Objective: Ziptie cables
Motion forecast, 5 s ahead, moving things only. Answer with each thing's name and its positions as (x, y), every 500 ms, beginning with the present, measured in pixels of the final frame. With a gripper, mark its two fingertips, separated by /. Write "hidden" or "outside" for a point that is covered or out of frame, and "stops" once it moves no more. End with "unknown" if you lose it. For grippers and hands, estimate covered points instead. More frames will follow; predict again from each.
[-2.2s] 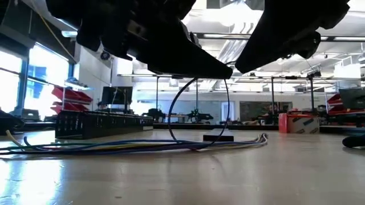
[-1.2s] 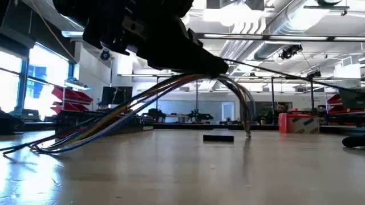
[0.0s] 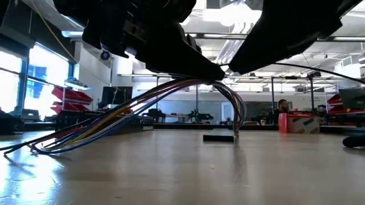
multicolored wire bundle: (137, 105) (137, 107) (137, 111) (137, 114) (128, 129) (115, 149) (117, 149) stops
black zip tie: (282, 65) (282, 70) (282, 71) (282, 71) (275, 79) (266, 88) (271, 93) (279, 115) stops
left gripper: (224, 73)/(222, 79) (224, 76)/(221, 81) (227, 77)/(224, 83) (229, 76)/(227, 82) (216, 97)/(212, 102) (194, 114)/(188, 118) (174, 96)/(168, 99) (130, 118)/(117, 118) (128, 125)/(122, 125) (128, 121)/(123, 122) (160, 98)/(156, 105)
right gripper: (229, 65)/(237, 73) (228, 75)/(234, 81) (231, 76)/(237, 83) (232, 77)/(238, 84) (274, 74)/(279, 81) (329, 74)/(336, 81) (310, 79)/(319, 85) (288, 76)/(297, 81) (275, 68)/(282, 77) (278, 68)/(283, 75) (262, 97)/(270, 110)

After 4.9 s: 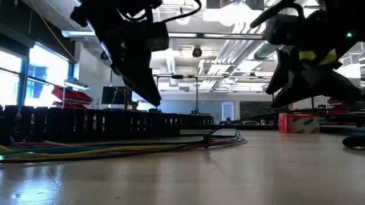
multicolored wire bundle: (119, 150) (119, 150) (119, 150) (118, 149) (117, 147) (125, 158) (125, 159) (145, 155) (183, 154) (188, 159) (182, 156)
black zip tie: (279, 112) (279, 112) (279, 112) (275, 109) (262, 101) (211, 57) (211, 56) (228, 77) (280, 125) (302, 150) (304, 155)
left gripper: (160, 100)/(157, 106) (161, 89)/(155, 101) (187, 118)/(168, 124) (197, 144)/(174, 145) (173, 148)/(163, 151) (77, 161)/(64, 166) (74, 163)/(59, 170) (77, 155)/(52, 170) (48, 158)/(24, 171) outside outside
right gripper: (267, 93)/(273, 106) (240, 116)/(258, 122) (256, 86)/(273, 87) (278, 50)/(290, 60) (290, 27)/(298, 66) (257, 107)/(287, 112) (246, 142)/(263, 146) (292, 146)/(299, 148) (350, 145)/(353, 149) outside outside

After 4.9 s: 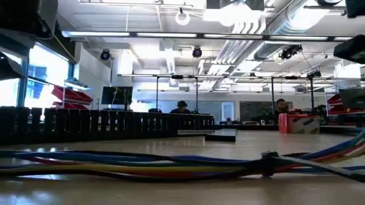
multicolored wire bundle: (185, 166) (170, 116) (159, 80) (164, 108) (151, 121) (141, 97) (151, 64) (131, 45) (102, 82) (106, 104) (108, 118)
black zip tie: (311, 163) (274, 120) (247, 86) (263, 98) (279, 95) (278, 51) (251, 32) (189, 65) (168, 114) (154, 107) (145, 97)
left gripper: outside outside outside outside (161, 77)/(146, 87) (187, 101)/(172, 106) (136, 82)/(131, 88) (88, 48)/(83, 56) outside outside outside
right gripper: outside outside (242, 40)/(246, 45) (257, 33)/(261, 38) (257, 28)/(262, 34) outside outside (220, 39)/(224, 42) (194, 85)/(198, 88) (198, 91)/(201, 94) (201, 97)/(204, 99)

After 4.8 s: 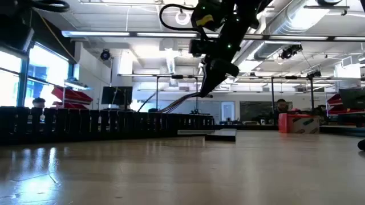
black zip tie: (145, 102) (144, 88) (151, 73) (165, 71) (167, 68) (169, 67) (178, 67) (188, 65) (184, 66) (176, 69) (160, 69)
black slotted cable tray: (100, 124) (100, 124) (100, 124) (100, 124) (100, 124) (100, 125) (102, 126) (102, 126) (103, 126) (106, 125) (123, 124)
flat black tray cover: (221, 135) (221, 135) (221, 135) (221, 135) (221, 135) (223, 135) (226, 136) (227, 136) (228, 136) (230, 136) (256, 136)
left gripper: outside outside outside outside outside (114, 107)/(107, 110) (120, 120)/(114, 121) (126, 112)/(120, 113) (119, 105)/(112, 106) (107, 117)/(101, 118) (113, 120)/(107, 120)
right gripper: (200, 95)/(202, 97) (202, 99)/(207, 101) (205, 107)/(209, 110) (224, 96)/(233, 94) (241, 72)/(246, 74) (252, 58)/(253, 63) (252, 62)/(254, 66) (251, 73)/(252, 80) (244, 81)/(242, 94) (233, 68)/(229, 86) (215, 87)/(218, 99)

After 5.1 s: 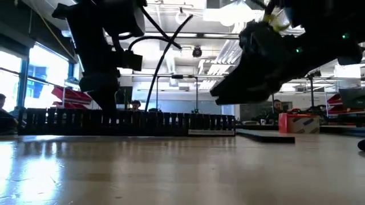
black zip tie: (157, 69) (154, 69) (154, 69) (154, 69) (154, 69) (154, 69) (131, 69) (115, 68) stops
flat black tray cover: (262, 136) (263, 136) (263, 136) (263, 136) (280, 134) (296, 132) (297, 134) (294, 135) (294, 135) (283, 135) (274, 126)
left gripper: (115, 120)/(109, 120) (130, 98)/(126, 99) (143, 77)/(135, 80) (142, 81)/(135, 83) stops
right gripper: (210, 93)/(216, 102) (241, 84)/(248, 91) (236, 94)/(249, 98) (231, 112)/(246, 113) (235, 118)/(249, 119) (238, 125)/(253, 125) (234, 115)/(241, 116) (227, 105)/(230, 108) (231, 120)/(237, 124) (235, 131)/(242, 135) (229, 121)/(236, 125)

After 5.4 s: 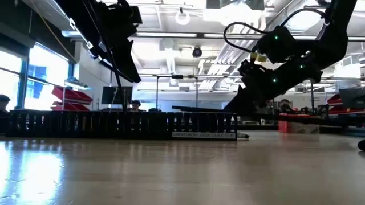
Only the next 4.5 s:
black zip tie: (115, 67) (114, 66) (114, 66) (113, 66) (110, 66) (107, 66) (108, 68) (107, 67) (109, 66) (111, 66)
flat black tray cover: (268, 116) (248, 103) (208, 68) (131, 75) (125, 87) (120, 99) (124, 102) (122, 100) (125, 105) (125, 106)
left gripper: (140, 81)/(134, 83) (127, 43)/(120, 48) (86, 7)/(83, 10) (48, 29)/(37, 34) (49, 53)/(41, 57) (49, 76)/(45, 79) (40, 93)/(35, 96) (43, 84)/(38, 87) (39, 92)/(34, 95) (38, 94)/(33, 97)
right gripper: (222, 110)/(230, 115) (209, 100)/(216, 104) (170, 63)/(177, 72) (93, 69)/(102, 77) (89, 85)/(99, 91) (86, 101)/(96, 105) (89, 104)/(99, 108) (86, 101)/(96, 105) (92, 106)/(102, 110) (91, 106)/(101, 110)

